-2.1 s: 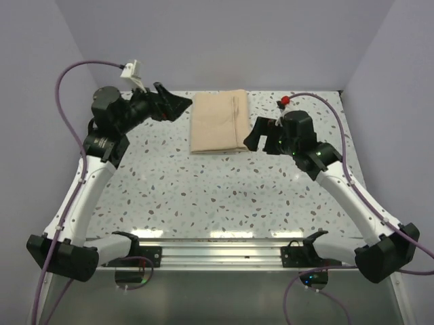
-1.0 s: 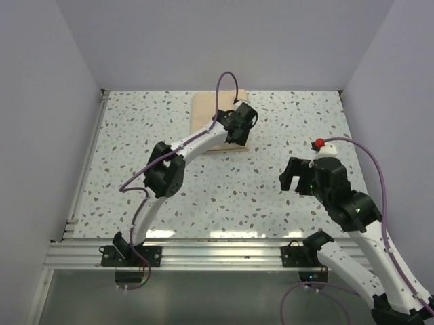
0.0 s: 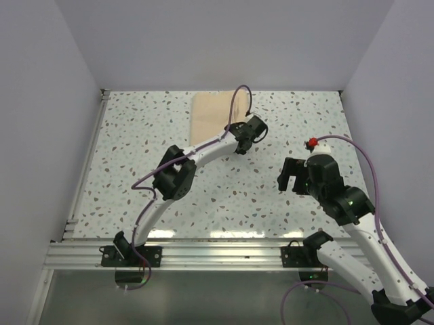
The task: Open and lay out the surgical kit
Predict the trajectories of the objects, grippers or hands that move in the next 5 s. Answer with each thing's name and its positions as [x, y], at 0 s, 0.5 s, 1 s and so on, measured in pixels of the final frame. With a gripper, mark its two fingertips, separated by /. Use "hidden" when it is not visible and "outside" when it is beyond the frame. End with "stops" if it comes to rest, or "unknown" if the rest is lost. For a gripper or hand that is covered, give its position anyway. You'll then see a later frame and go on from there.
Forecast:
beige wrapping cloth: [220, 122] [220, 122] [213, 122] [191, 123] [191, 123] [191, 123] [192, 123] [198, 124] [208, 126] stops
robot's left gripper: [230, 145]/[237, 148] [233, 144]/[233, 144] [175, 107]/[175, 107] [137, 146]/[159, 143] [144, 154]/[166, 151] [145, 164]/[167, 161] [145, 166]/[167, 164] [146, 159]/[169, 156] [157, 164]/[177, 157] [155, 159]/[173, 149] [156, 149]/[168, 142]
robot's right gripper: [279, 178]/[303, 180] [278, 179]/[303, 181] [273, 175]/[297, 176] [232, 132]/[254, 132] [192, 136]/[212, 133] [199, 144]/[212, 142] [210, 135]/[210, 135] [255, 127]/[276, 129] [268, 134]/[292, 137] [260, 95]/[282, 100] [251, 102]/[271, 108]

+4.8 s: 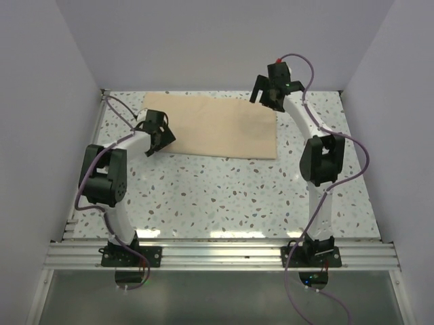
beige wrapping cloth: [208, 126] [208, 126] [208, 127] [207, 127] [207, 127] [207, 127] [207, 127] [207, 127] [205, 128] [203, 131] [203, 156]
robot's left gripper: [154, 150]/[170, 141] [162, 145]/[162, 145] [154, 154]/[171, 146] [148, 158]/[168, 149] [144, 164]/[165, 157] [143, 164]/[164, 158] [142, 166]/[164, 159] [142, 168]/[163, 161] [136, 136]/[159, 128] [133, 135]/[156, 126] [132, 134]/[154, 122]
robot's right gripper: [253, 101]/[273, 108] [250, 93]/[269, 101] [257, 97]/[275, 105] [264, 95]/[279, 103] [260, 92]/[270, 98] [263, 97]/[274, 102] [267, 99]/[271, 101] [269, 100]/[269, 100] [258, 99]/[259, 99] [244, 158]/[244, 158] [266, 205]/[266, 205]

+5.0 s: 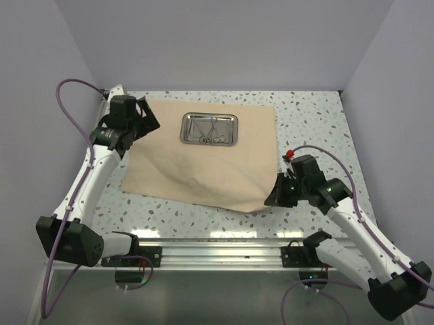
beige wrapping cloth: [203, 155] [203, 172] [203, 176] [203, 176] [203, 176] [203, 176] [204, 174] [206, 170] stops
robot's left gripper: [132, 133]/[155, 122] [129, 134]/[152, 122] [135, 127]/[157, 120] [129, 128]/[149, 122] [126, 133]/[145, 125] [134, 132]/[147, 126] [147, 126]/[150, 125] [150, 125]/[150, 125] [138, 120]/[156, 111] [172, 101]/[191, 97] [166, 102]/[183, 95]
robot's right gripper: [266, 203]/[266, 203] [266, 213]/[287, 215] [245, 163]/[267, 167] [268, 119]/[288, 127] [270, 127]/[286, 133] [274, 128]/[285, 132] [275, 127]/[275, 127] [270, 118]/[270, 118] [266, 107]/[281, 115] [273, 100]/[288, 110] [272, 141]/[294, 147]

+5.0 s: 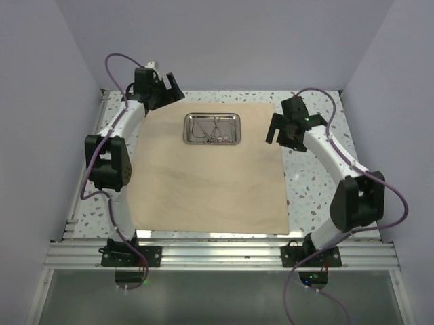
steel surgical scissors: [219, 131] [219, 131] [219, 131] [219, 131] [219, 131] [217, 131] [215, 127] [205, 113] [189, 134] [170, 167] [161, 192]
robot's left gripper: [166, 103]/[184, 96] [196, 95]/[216, 92] [210, 119]/[228, 118] [211, 122]/[225, 121] [216, 122]/[221, 121] [218, 121]/[219, 121] [215, 118]/[216, 117] [204, 97]/[205, 97] [190, 124]/[192, 124] [168, 145]/[170, 145] [160, 182]/[161, 182]
robot's right gripper: [272, 142]/[294, 148] [276, 162]/[299, 167] [278, 171]/[301, 175] [279, 172]/[301, 176] [279, 173]/[301, 176] [278, 173]/[301, 176] [277, 174]/[299, 178] [275, 171]/[296, 174] [273, 173]/[294, 178] [277, 179]/[299, 186] [281, 181]/[303, 188]

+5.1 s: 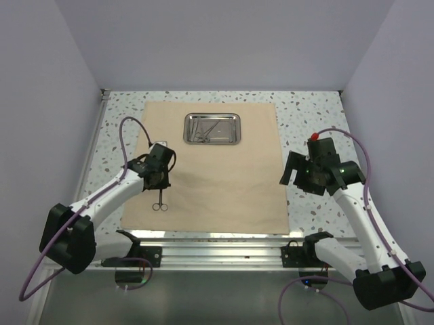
steel surgical scissors: [202, 132] [202, 132] [202, 132] [202, 132] [202, 132] [202, 132] [203, 129] [190, 147] [177, 176] [171, 200] [170, 202]
robot's left gripper: [161, 185]/[162, 185] [155, 166]/[172, 164] [197, 120]/[208, 120] [202, 126]/[210, 126] [199, 126]/[206, 126] [203, 125]/[203, 125] [205, 125]/[205, 125] [193, 130]/[194, 130] [171, 181]/[172, 180] [163, 171]/[178, 169] [206, 123]/[218, 126]
robot's right gripper: [281, 182]/[303, 189] [281, 184]/[304, 191] [284, 174]/[308, 181] [287, 174]/[311, 180] [286, 174]/[310, 179] [287, 174]/[311, 180] [287, 175]/[312, 180] [287, 174]/[311, 180] [282, 186]/[305, 191] [281, 188]/[305, 193] [283, 182]/[307, 188]

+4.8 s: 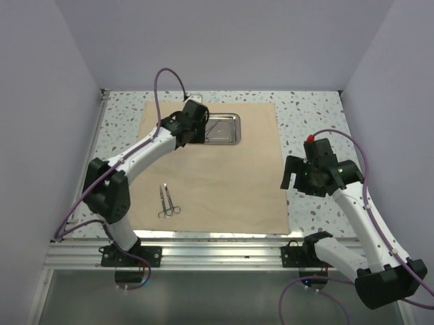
thin ring-handled forceps: [207, 131] [207, 131] [207, 131] [207, 131] [207, 131] [206, 131] [204, 128] [195, 146] [191, 158] stops
robot's left gripper: [185, 137]/[199, 138] [215, 118]/[227, 121] [208, 123]/[218, 125] [209, 125]/[217, 127] [209, 125]/[212, 126] [211, 125]/[211, 125] [209, 125]/[209, 125] [197, 125]/[197, 125] [169, 172]/[169, 172] [164, 172]/[177, 171] [183, 153]/[195, 154]
robot's right gripper: [282, 186]/[306, 192] [283, 181]/[307, 187] [281, 179]/[305, 185] [280, 178]/[304, 184] [280, 178]/[304, 184] [280, 177]/[303, 183] [279, 175]/[303, 181] [280, 176]/[304, 181] [279, 185]/[302, 190] [279, 187]/[301, 193] [281, 189]/[304, 195]

